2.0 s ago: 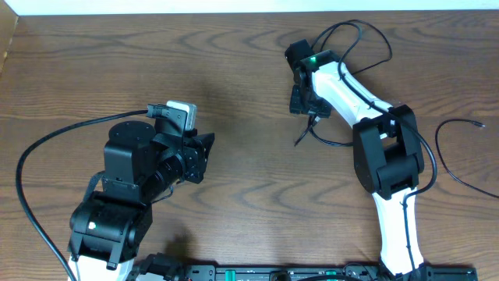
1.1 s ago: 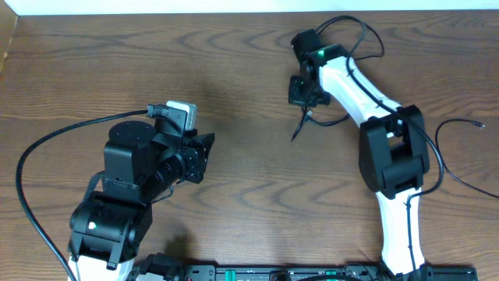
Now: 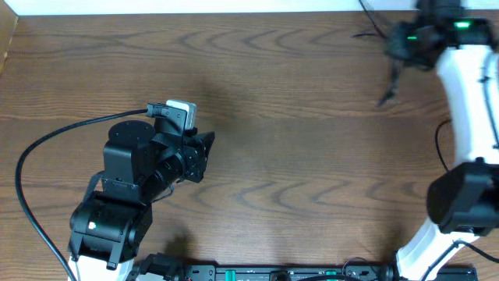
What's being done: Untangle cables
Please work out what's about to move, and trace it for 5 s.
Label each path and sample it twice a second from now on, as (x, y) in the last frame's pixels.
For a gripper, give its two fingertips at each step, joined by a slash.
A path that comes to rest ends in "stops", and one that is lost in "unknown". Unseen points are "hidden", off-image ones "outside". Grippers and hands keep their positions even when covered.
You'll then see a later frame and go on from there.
black looped cable: (393, 52) hidden hidden hidden (492, 111) stops
robot's left gripper: (198, 130)/(213, 134) (198, 129)/(213, 133) (198, 129)/(213, 134) (198, 131)/(213, 136) (198, 133)/(213, 137) (198, 133)/(213, 137) (198, 133)/(213, 137) (194, 131)/(208, 134) (180, 131)/(201, 134) (156, 153)/(183, 152) (145, 181)/(172, 179)
robot's right gripper: (407, 48)/(407, 48) outside outside outside outside outside outside outside outside (426, 152)/(477, 170) (398, 174)/(448, 177)

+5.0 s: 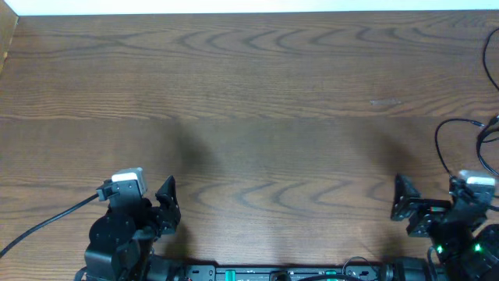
robot's left gripper: (145, 181)/(172, 179) (147, 184)/(173, 181) (142, 186)/(184, 181) (142, 187)/(184, 181) (142, 187)/(184, 181) (135, 190)/(177, 182) (139, 197)/(177, 186) (139, 171)/(175, 161) (135, 165)/(170, 154) (134, 165)/(171, 154) (131, 162)/(173, 157)
robot's right gripper: (398, 174)/(448, 177) (385, 180)/(431, 183) (383, 182)/(428, 185) (381, 189)/(425, 192) (377, 200)/(421, 204) stops

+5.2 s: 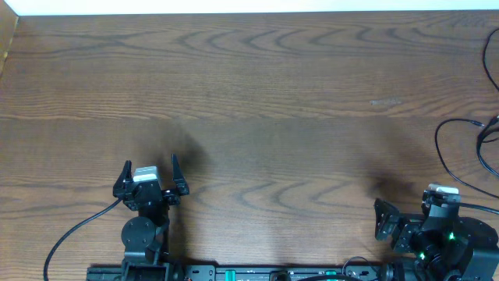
robot's right gripper: (377, 200)/(420, 204) (377, 200)/(420, 204) (377, 200)/(421, 204) (394, 159)/(442, 162) (384, 159)/(429, 161) (384, 155)/(429, 157) stops

